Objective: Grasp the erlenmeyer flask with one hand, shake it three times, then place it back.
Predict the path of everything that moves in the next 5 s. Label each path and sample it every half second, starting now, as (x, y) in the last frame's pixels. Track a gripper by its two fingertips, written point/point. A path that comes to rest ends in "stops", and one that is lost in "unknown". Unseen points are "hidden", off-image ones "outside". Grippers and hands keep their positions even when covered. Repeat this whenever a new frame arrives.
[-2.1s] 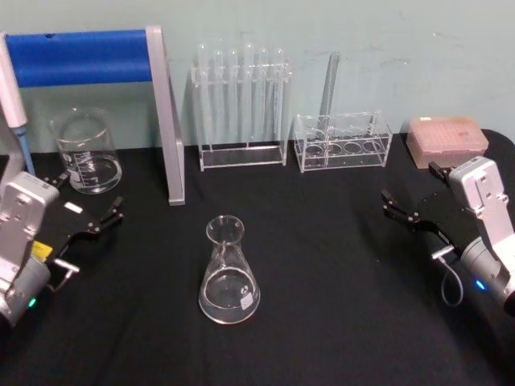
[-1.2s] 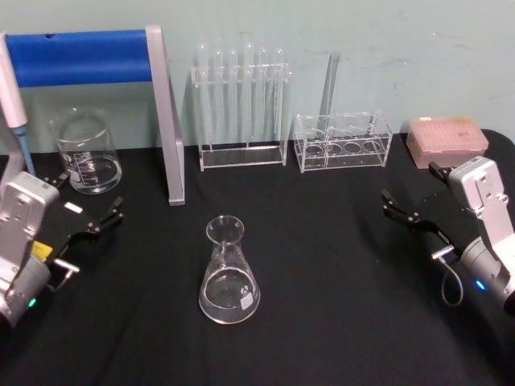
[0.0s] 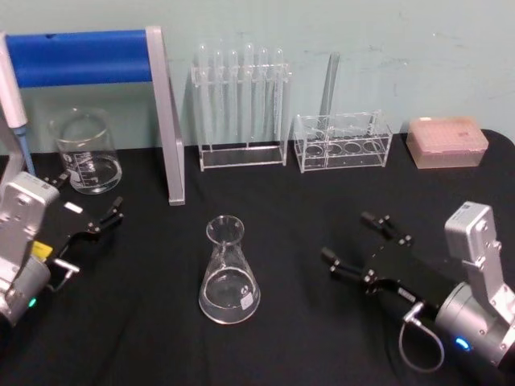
glass erlenmeyer flask: (229, 274) (229, 274) (229, 274) (229, 274) (229, 274) (229, 274) (229, 274) (229, 274) (229, 273) (241, 255) (253, 236)
robot's right gripper: (326, 251)/(363, 216) (284, 276)/(316, 234) (250, 286)/(279, 240) (229, 276)/(257, 230) (214, 267)/(242, 223) (204, 259)/(233, 216) (202, 256)/(231, 214) (206, 249)/(226, 220) (211, 242)/(224, 223) (228, 217)/(243, 199) (237, 204)/(253, 186)

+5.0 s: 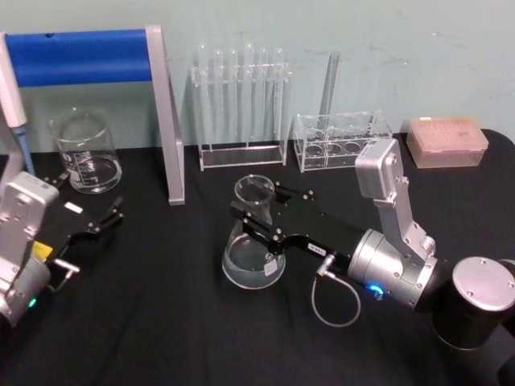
glass erlenmeyer flask: (253, 236) (253, 236) (223, 272) (239, 252) (254, 232) (313, 189) (334, 180) (302, 196) (253, 220) (267, 209) (317, 181)
robot's right gripper: (237, 204)/(253, 186) (236, 203)/(252, 186) (203, 238)/(218, 217) (180, 263)/(195, 240) (237, 198)/(254, 181) (303, 153)/(321, 141) (337, 141)/(357, 131) (292, 157)/(311, 146) (232, 189)/(249, 174) (251, 175)/(269, 161) (312, 141)/(332, 131)

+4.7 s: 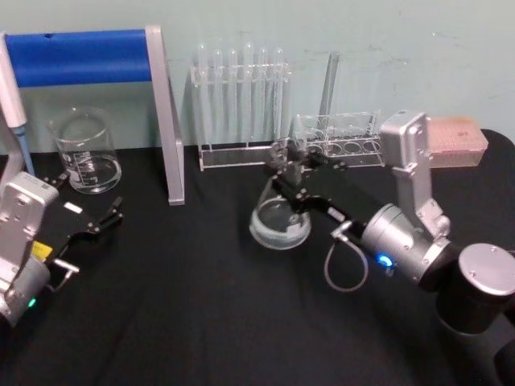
glass erlenmeyer flask: (282, 198) (340, 170) (313, 183) (287, 196) (242, 224) (251, 220) (293, 194) (328, 178) (325, 180) (300, 194) (279, 205)
robot's right gripper: (271, 162)/(290, 149) (336, 132)/(357, 124) (363, 127)/(384, 119) (301, 148)/(320, 137) (226, 189)/(243, 173) (227, 191)/(244, 175) (282, 156)/(301, 144) (322, 141)/(341, 131) (325, 141)/(345, 131) (284, 159)/(302, 147) (265, 170)/(283, 157)

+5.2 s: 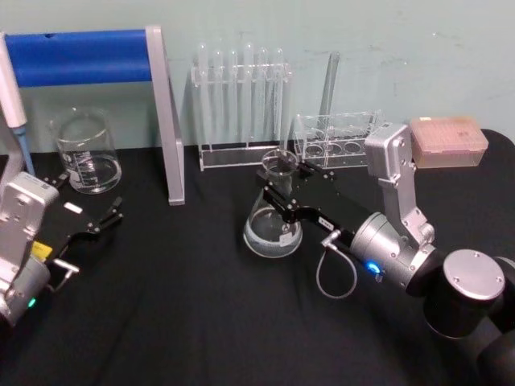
glass erlenmeyer flask: (274, 208) (269, 219) (267, 226) (267, 229) stops
robot's right gripper: (262, 174)/(280, 161) (257, 185)/(274, 173) (254, 192)/(272, 180) (254, 196)/(271, 184) (254, 197)/(271, 184) (246, 202)/(278, 179) (244, 206)/(281, 179) (260, 225)/(294, 193) (293, 226)/(328, 191) (327, 173)/(373, 152) (334, 177)/(381, 158)

